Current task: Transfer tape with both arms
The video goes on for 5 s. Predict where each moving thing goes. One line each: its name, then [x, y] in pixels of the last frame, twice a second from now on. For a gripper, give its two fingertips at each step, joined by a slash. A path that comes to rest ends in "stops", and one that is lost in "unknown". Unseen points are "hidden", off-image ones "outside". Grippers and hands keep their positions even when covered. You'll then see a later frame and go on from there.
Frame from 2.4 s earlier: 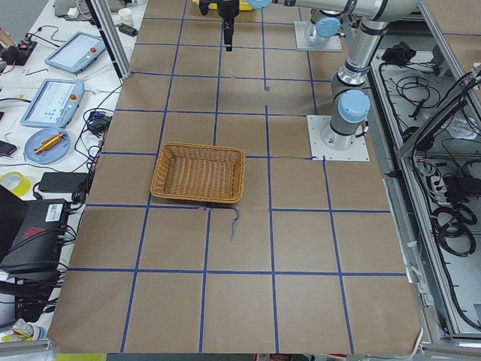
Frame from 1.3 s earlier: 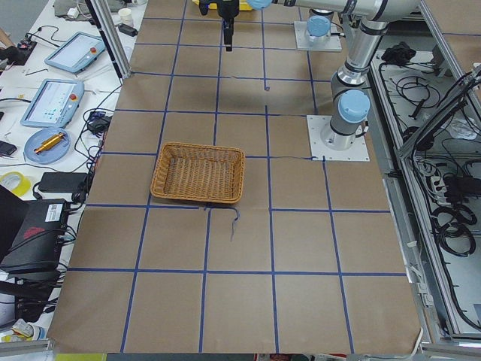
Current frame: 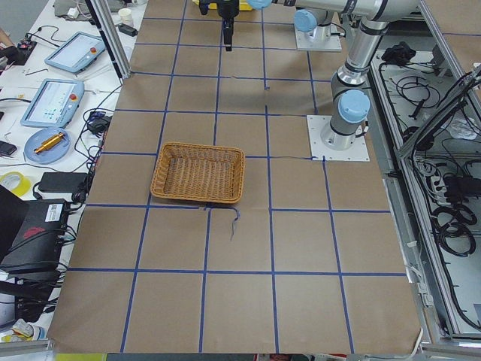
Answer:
yellow tape roll: hidden hidden hidden hidden hidden hidden [210, 49] [212, 67] [212, 72] stops
robot's left gripper: [229, 52]/[230, 37] [229, 52]/[230, 37] [229, 52]/[230, 37] [229, 52]/[230, 37] [229, 52]/[230, 37] [229, 52]/[230, 37] [229, 52]/[230, 37] [229, 52]/[230, 37] [229, 52]/[230, 37] [224, 58]/[223, 43] [224, 73]/[215, 60]
robot's right gripper: outside [232, 0]/outside outside outside outside [214, 29]/[214, 27] [209, 60]/[210, 57] [211, 76]/[212, 74] [212, 78]/[213, 71] [209, 51]/[211, 41] [218, 12]/[219, 3]

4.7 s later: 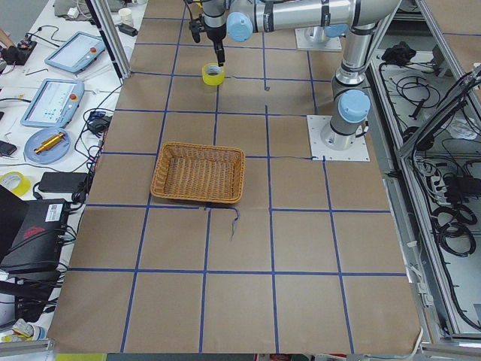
yellow tape roll: [213, 74] [213, 74] [212, 74] [209, 73] [205, 72] [203, 88] [202, 124] [201, 156] [202, 170] stops
robot's left gripper: [221, 66]/[217, 51] [225, 75]/[216, 63] [223, 80]/[214, 69] [220, 82]/[215, 77] [212, 76]/[210, 73] [204, 93]/[204, 90] [200, 135]/[202, 131] [194, 172]/[196, 168] [197, 184]/[202, 174] [197, 161]/[206, 143] [209, 95]/[216, 78]
robot's right gripper: [210, 37]/[212, 27] [223, 4]/outside outside outside outside outside outside stops

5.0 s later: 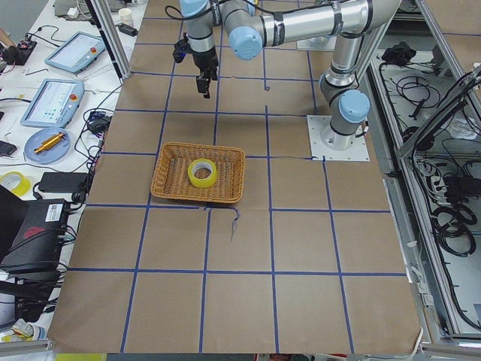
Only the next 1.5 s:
robot's left gripper: [208, 99]/[214, 83] [227, 56]/[228, 43] [234, 47]/[234, 34] [233, 46]/[234, 32]

